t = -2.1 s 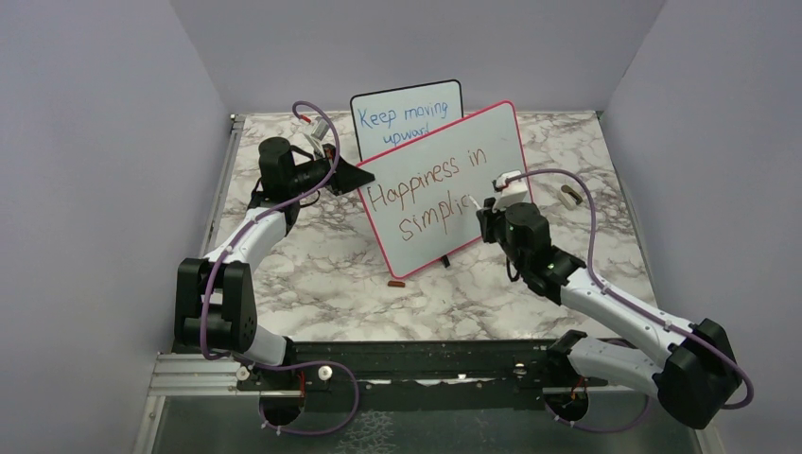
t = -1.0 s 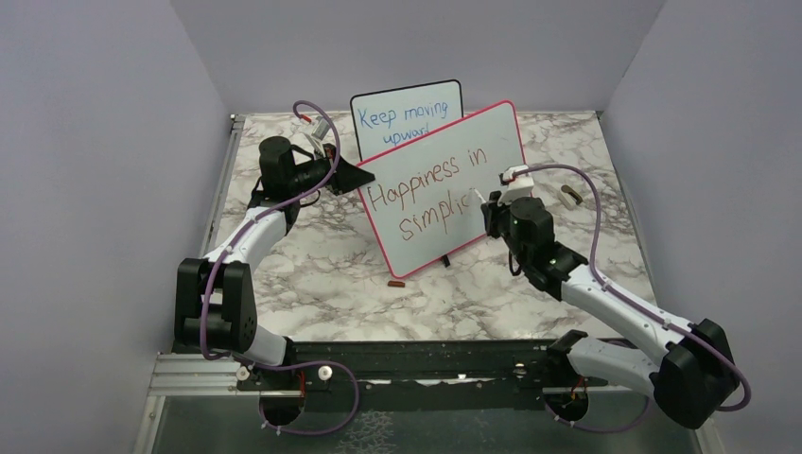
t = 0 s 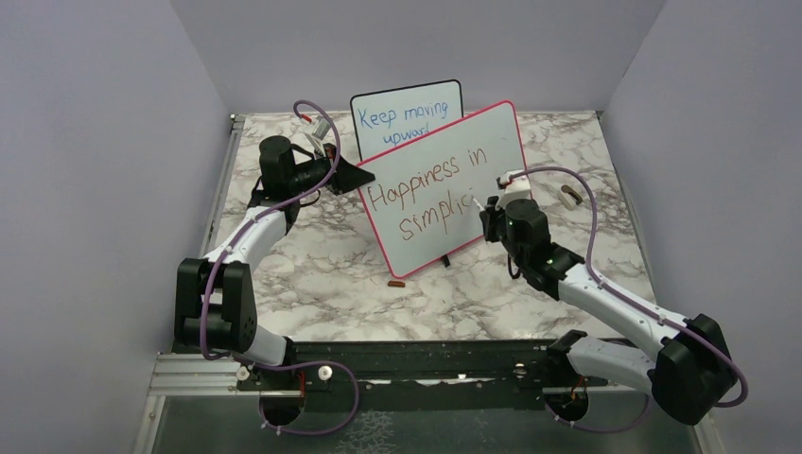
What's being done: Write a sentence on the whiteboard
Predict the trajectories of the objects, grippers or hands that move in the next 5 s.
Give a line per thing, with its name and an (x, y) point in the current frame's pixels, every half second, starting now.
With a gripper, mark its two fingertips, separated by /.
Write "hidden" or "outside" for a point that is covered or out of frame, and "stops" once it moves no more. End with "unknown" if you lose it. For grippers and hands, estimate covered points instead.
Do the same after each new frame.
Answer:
robot's right gripper: (483, 212)/(487, 211) (485, 218)/(489, 217) (492, 210)/(496, 209) (490, 205)/(494, 204) (493, 201)/(497, 201) (494, 199)/(498, 198) (491, 197)/(495, 196) (491, 201)/(495, 200) (492, 205)/(496, 205) stops

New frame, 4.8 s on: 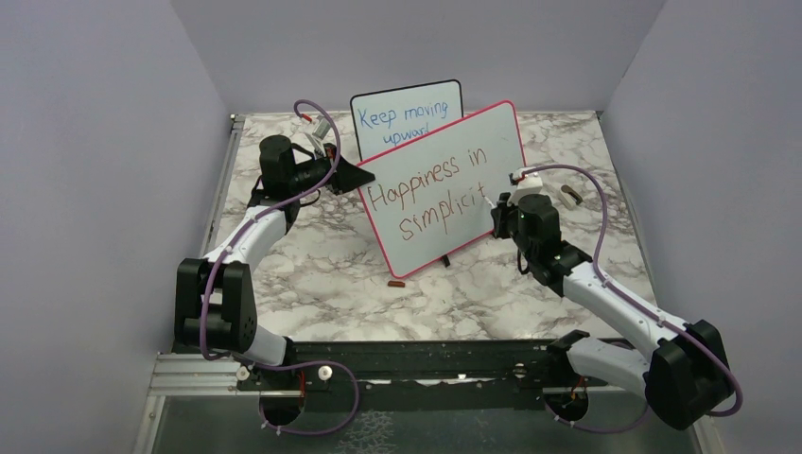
robot's right gripper: (495, 209)/(499, 209) (496, 206)/(500, 205) (497, 198)/(501, 198) (497, 198)/(501, 198) (500, 203)/(504, 203) (504, 201)/(508, 201) (504, 193)/(508, 192) (500, 195)/(504, 195) (498, 206)/(502, 205) (495, 221)/(499, 221) (511, 210)/(515, 211)

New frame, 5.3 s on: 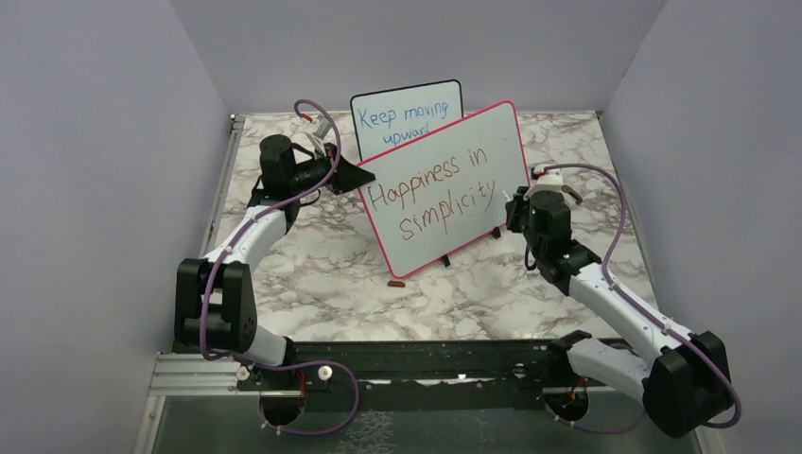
white marker pen: (515, 208) (515, 206) (521, 206) (528, 207) (533, 211) (536, 216) stops
robot's left gripper: (373, 175)/(373, 175) (373, 175)/(373, 175) (373, 174)/(373, 175) (368, 166)/(373, 167) (345, 163)/(366, 167) (346, 217)/(371, 222) (363, 271)/(386, 275) (389, 268)/(411, 282) (394, 275)/(405, 292) (392, 284)/(399, 297) (395, 288)/(397, 291)
robot's right gripper: (510, 203)/(514, 203) (510, 202)/(514, 202) (513, 200)/(517, 201) (527, 201)/(531, 201) (532, 208)/(536, 208) (535, 216)/(539, 216) stops

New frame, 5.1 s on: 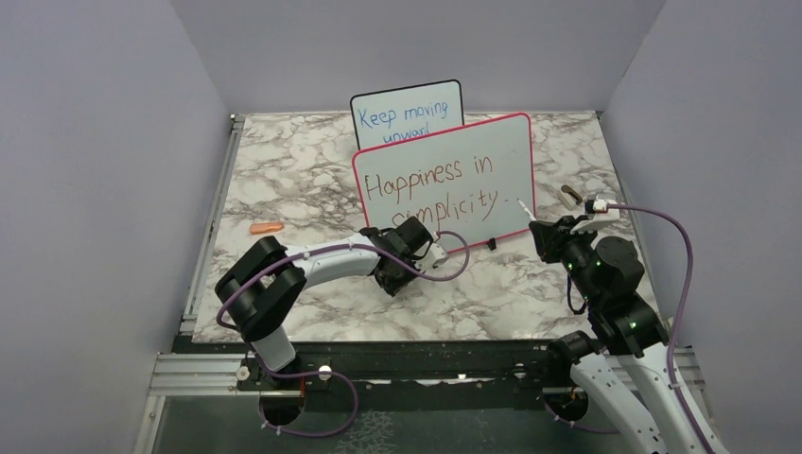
white marker pen: (534, 219) (516, 231) (482, 242) (465, 258) (464, 258) (462, 257) stops
robot's left gripper: (396, 289)/(397, 291) (400, 269)/(402, 272) (402, 255)/(403, 258) (412, 253)/(413, 256) (414, 253)/(414, 256) (416, 255)/(416, 258) (417, 255)/(417, 258) (420, 257)/(420, 260) (428, 255)/(429, 258) stops
robot's right gripper: (533, 221)/(537, 221) (516, 232)/(519, 231) (485, 244)/(488, 242) (471, 258)/(473, 256) (470, 258)/(471, 256) (469, 258)/(470, 255) (468, 259)/(469, 257) (467, 258)/(468, 256) (467, 257)/(468, 255) (465, 256)/(466, 254) (458, 258)/(459, 256)

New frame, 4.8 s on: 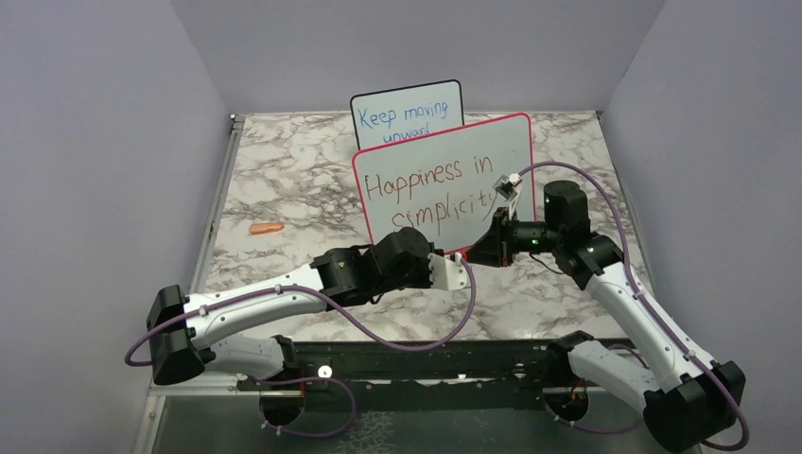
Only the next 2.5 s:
white marker pen: (459, 255) (454, 257) (449, 277) (450, 298) stops
robot's left gripper: (429, 258)/(430, 261) (428, 260)/(428, 263) (410, 236)/(418, 254) (360, 191)/(394, 216) (289, 183)/(334, 187) (244, 217)/(287, 212)
robot's right gripper: (462, 257)/(463, 255) (452, 259)/(453, 257) (453, 281)/(455, 280) (447, 295)/(448, 294) (446, 290)/(462, 284) (499, 230)/(532, 227)

